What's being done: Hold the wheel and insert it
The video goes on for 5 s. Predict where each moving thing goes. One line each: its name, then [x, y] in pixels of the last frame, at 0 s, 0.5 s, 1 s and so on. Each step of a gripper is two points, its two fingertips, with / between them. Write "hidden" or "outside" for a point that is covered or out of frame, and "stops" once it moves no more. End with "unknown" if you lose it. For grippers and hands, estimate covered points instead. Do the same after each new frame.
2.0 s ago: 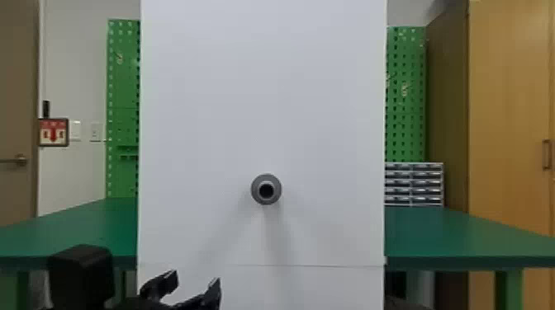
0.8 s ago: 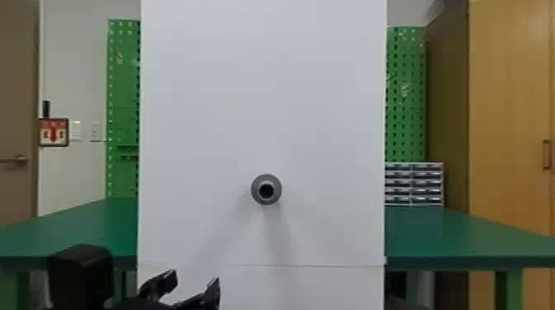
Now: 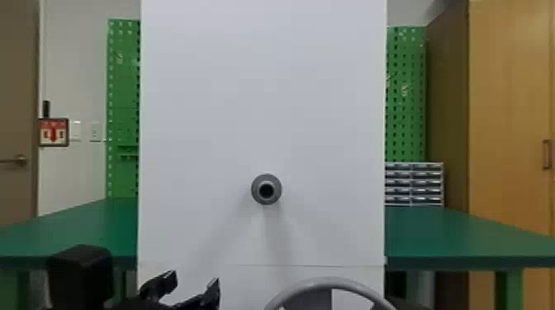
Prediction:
gray five-spoke wheel: [331, 308] [341, 308] [348, 305] [355, 270] [360, 234] [365, 205] [364, 190] [362, 188] [362, 191] [358, 192] [343, 192]
robot's left gripper: [190, 276]/[226, 284] [190, 276]/[227, 283] [193, 274]/[230, 282] [196, 271]/[234, 280] [201, 272]/[238, 281] [206, 273]/[243, 282] stops
robot's right gripper: outside outside [423, 305]/[430, 305] [425, 269]/[432, 270] [429, 228]/[436, 228] [438, 198]/[445, 198] [436, 180]/[443, 180] [434, 181]/[441, 182] [435, 183]/[442, 184] [434, 184]/[441, 184] [416, 187]/[423, 187]

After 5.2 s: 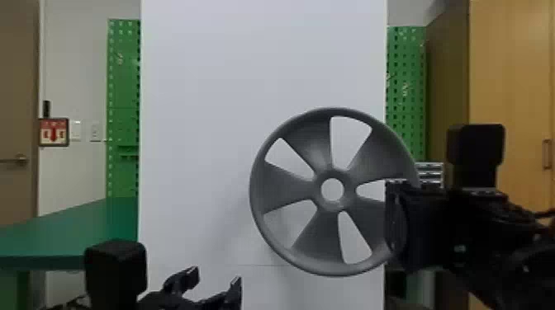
gray five-spoke wheel: [335, 191] [317, 192] [298, 192] [280, 192] [272, 194] [266, 193] stops
robot's right gripper: [406, 184]/[413, 184] [381, 184]/[388, 184] [362, 184]/[369, 184] [354, 181]/[360, 181] [346, 182]/[352, 182] [341, 180]/[347, 180] stops

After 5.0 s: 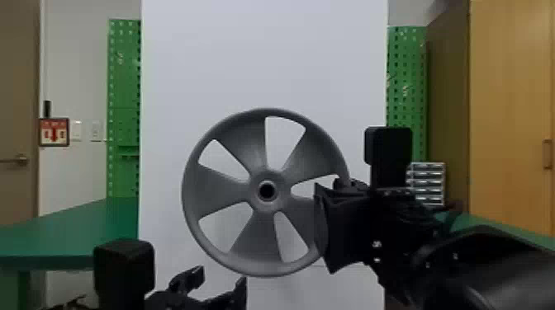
robot's right gripper: [340, 180]/[346, 180] [334, 183]/[340, 182] [334, 183]/[339, 183] [333, 183]/[339, 183] [331, 184]/[336, 184] [330, 183]/[335, 182] [331, 182]/[336, 182] [332, 184]/[337, 184] [329, 183]/[334, 182] stops

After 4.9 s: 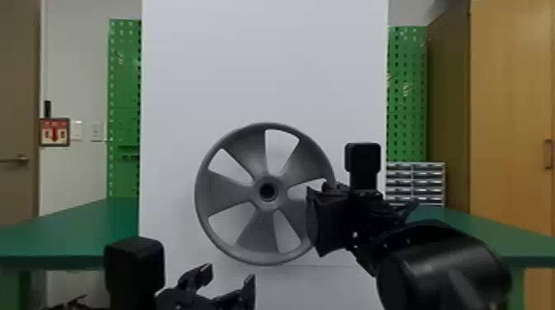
robot's right gripper: [328, 184]/[333, 184] [330, 186]/[335, 186] [338, 185]/[343, 185] [337, 185]/[342, 185] [336, 184]/[341, 184] [332, 185]/[352, 186] [316, 189]/[361, 191] [316, 187]/[363, 189] [311, 182]/[359, 184] [314, 185]/[368, 189] [308, 208]/[364, 211]

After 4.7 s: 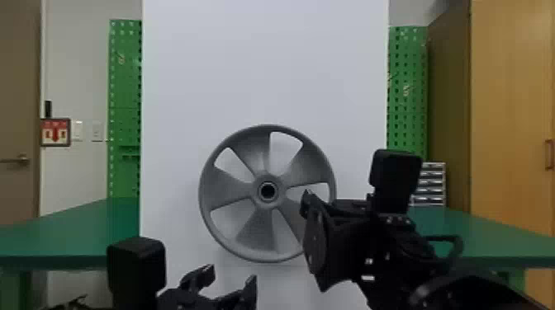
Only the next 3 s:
robot's left gripper: [226, 271]/[263, 281] [224, 269]/[260, 278] [215, 267]/[251, 276] [206, 270]/[243, 277] [203, 271]/[239, 278] stops
robot's right gripper: [309, 190]/[364, 194] [314, 225]/[370, 226] [322, 279]/[381, 278] outside outside outside outside

